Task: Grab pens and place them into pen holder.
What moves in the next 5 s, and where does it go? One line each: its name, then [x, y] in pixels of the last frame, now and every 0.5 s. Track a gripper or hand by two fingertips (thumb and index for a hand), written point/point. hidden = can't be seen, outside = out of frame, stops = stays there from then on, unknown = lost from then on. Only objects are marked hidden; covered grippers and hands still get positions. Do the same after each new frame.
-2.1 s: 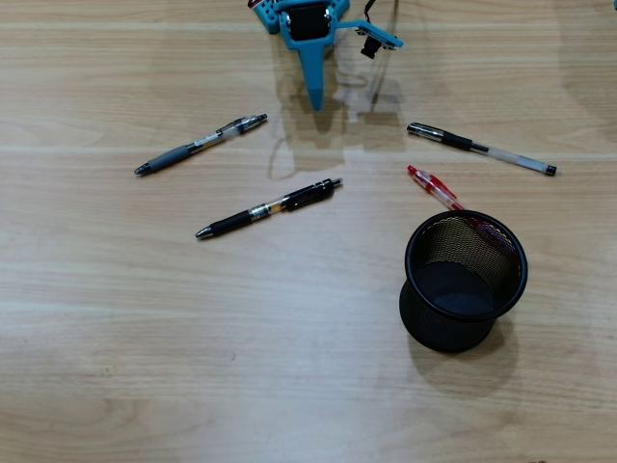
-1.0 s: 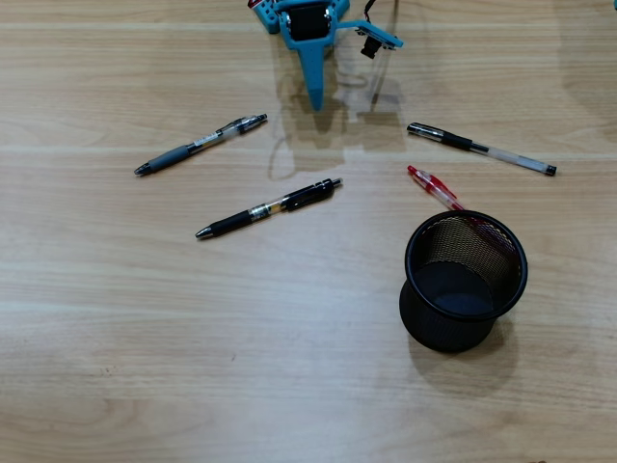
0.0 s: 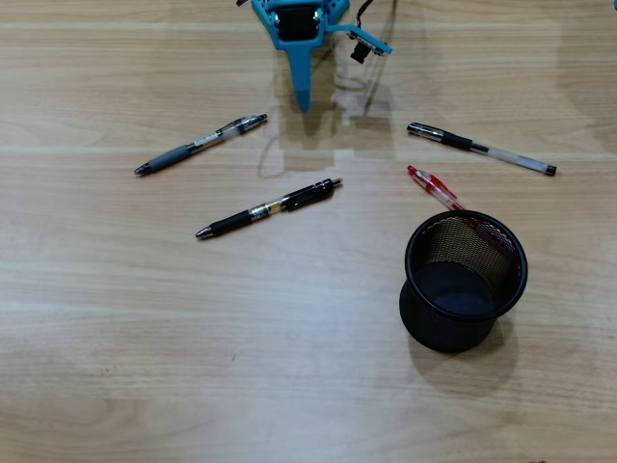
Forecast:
blue robot gripper: [304, 112]/[306, 110] [282, 84]/[284, 83] [256, 53]/[260, 53] [228, 33]/[236, 36] [213, 30]/[223, 36] [215, 53]/[226, 59] [214, 73]/[227, 83] [205, 83]/[220, 105] [203, 107]/[218, 128] [198, 131]/[211, 151] [196, 144]/[208, 161]
human hand: outside outside outside outside outside outside outside outside outside [589, 132]/[611, 131] [579, 139]/[604, 138]

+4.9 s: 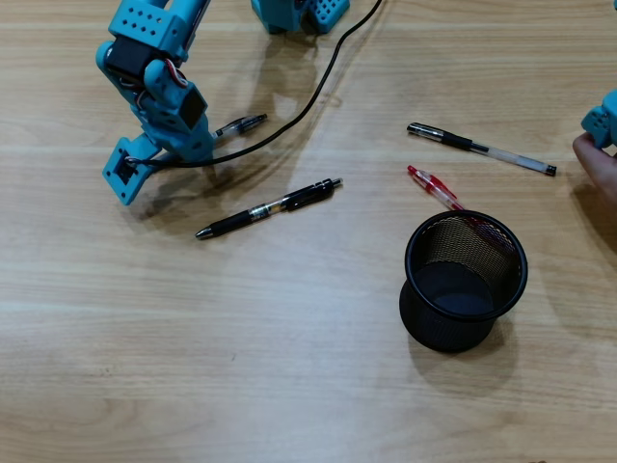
gray-grip retractable pen: [201, 145] [200, 150] [176, 139] [182, 101] [207, 116] [321, 103] [483, 139] [512, 220] [453, 282] [439, 292] [445, 295]
blue robot gripper: [195, 142]/[208, 161] [195, 150]/[201, 159] [175, 141]/[182, 149] [181, 104]/[190, 111] [204, 119]/[220, 123] [308, 115]/[331, 115] [470, 159]/[493, 152] [502, 234]/[521, 223] [484, 262]/[510, 249] [438, 221]/[452, 219] [369, 192]/[378, 193]

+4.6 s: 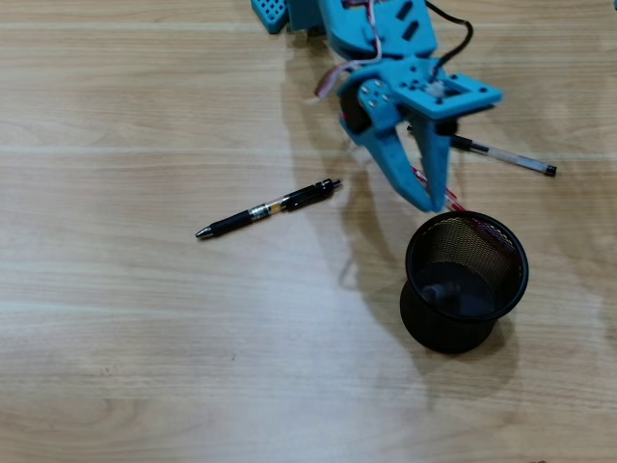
gray-grip retractable pen: [440, 292] [446, 296] [453, 300] [454, 300] [454, 300] [451, 298] stops
black retractable pen: [269, 208] [269, 208] [269, 208] [269, 208] [269, 208] [269, 208] [269, 210] [269, 217] [253, 183] [253, 122] [334, 108]
blue robot gripper: [428, 210]/[438, 210] [354, 188]/[363, 189] [281, 165]/[288, 168] [283, 162]/[290, 167] [282, 164]/[291, 173] [268, 184]/[285, 201] [263, 206]/[278, 223] [266, 214]/[274, 224] [252, 184]/[261, 192] [253, 125]/[266, 130] [328, 119]/[348, 117]

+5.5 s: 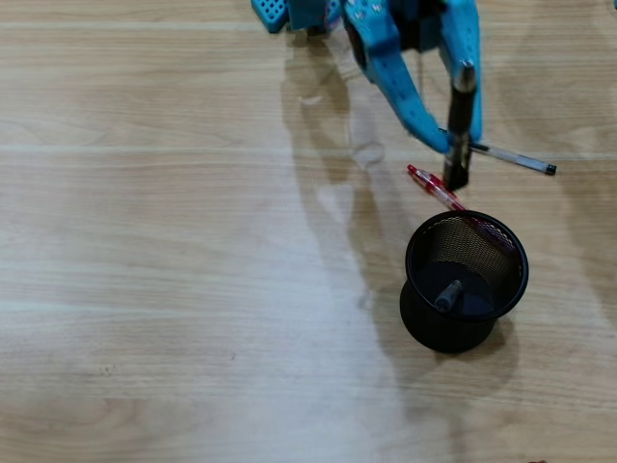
black retractable pen: [461, 128] [491, 234] [475, 307] [477, 304] stops
clear capped gel pen: [481, 150] [481, 150] [481, 150] [481, 150] [481, 150] [481, 150] [481, 150] [481, 150] [481, 148] [480, 140] [479, 132]
blue robot gripper: [444, 150]/[475, 140] [483, 238]/[511, 225] [477, 270]/[508, 257] [495, 191]/[512, 182] [512, 112]/[517, 108] [512, 95]/[512, 90] [496, 131]/[498, 121] [485, 135]/[490, 119] [480, 146]/[486, 124] [486, 146]/[491, 128] [492, 146]/[496, 132]

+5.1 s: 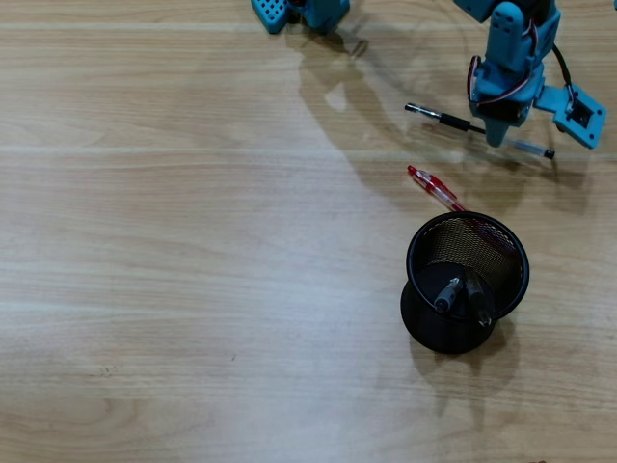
clear capped gel pen: [479, 130] [502, 97] [524, 64] [520, 122] [488, 200] [467, 231] [446, 263] [433, 282] stops
blue robot gripper: [494, 146]/[496, 133] [509, 108]/[520, 99] [524, 70]/[544, 65] [519, 127]/[541, 120] [484, 200]/[507, 192] [478, 177]/[495, 172] [471, 155]/[483, 153] [467, 153]/[475, 152] [461, 181]/[472, 176] [447, 208]/[470, 190] [452, 224]/[476, 210]

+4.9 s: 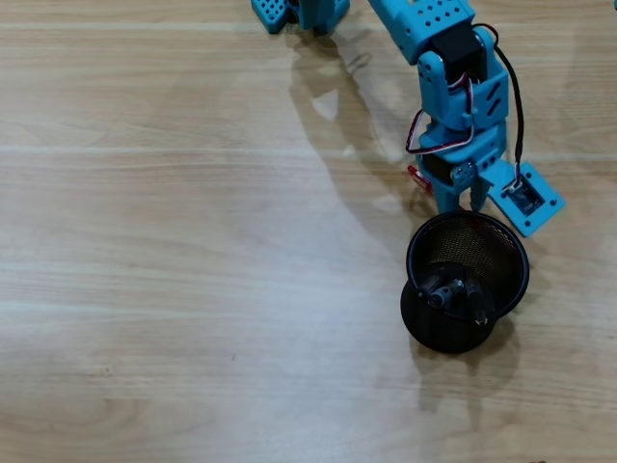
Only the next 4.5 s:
red pen: [462, 210] [475, 208] [490, 206] [526, 166] [557, 128] [568, 158] [514, 201] [477, 260] [466, 293] [466, 293]
blue robot gripper: [449, 226]/[475, 210] [464, 218]/[481, 209] [480, 213]/[492, 205] [515, 176]/[530, 164] [544, 142]/[563, 125] [555, 175]/[577, 163] [500, 220]/[522, 209] [475, 230]/[502, 218] [426, 194]/[446, 185] [352, 132]/[356, 130]

